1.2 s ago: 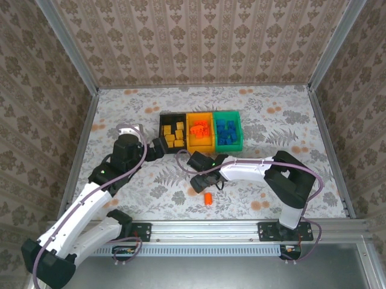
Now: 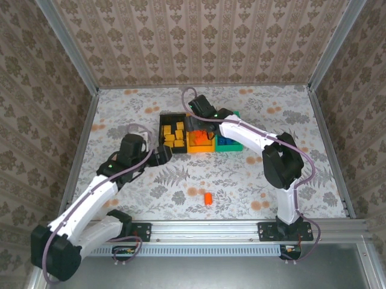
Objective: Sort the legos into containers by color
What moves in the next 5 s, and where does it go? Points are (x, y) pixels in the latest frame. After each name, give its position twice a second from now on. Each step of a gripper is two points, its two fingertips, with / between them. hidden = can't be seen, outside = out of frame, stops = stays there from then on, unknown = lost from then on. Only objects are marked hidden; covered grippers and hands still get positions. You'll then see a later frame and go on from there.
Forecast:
small orange lego brick: (208, 199) (208, 199) (208, 199) hidden (208, 199) hidden hidden hidden hidden (206, 139) (206, 139)
robot's left gripper: (152, 155)/(169, 151) (195, 170)/(209, 179) (199, 187)/(211, 199) (202, 195)/(212, 206) (203, 195)/(210, 203) (202, 187)/(208, 194) (190, 153)/(198, 158) (190, 126)/(200, 129) (190, 119)/(210, 124) (146, 114)/(170, 116) (107, 130)/(130, 128)
robot's right gripper: (191, 123)/(208, 120) (203, 123)/(223, 121) (222, 128)/(241, 129) (226, 125)/(246, 127) (229, 123)/(249, 125) (229, 123)/(249, 125) (230, 122)/(250, 125) (230, 122)/(250, 125) (229, 123)/(249, 126) (236, 123)/(258, 128) (242, 121)/(264, 128)

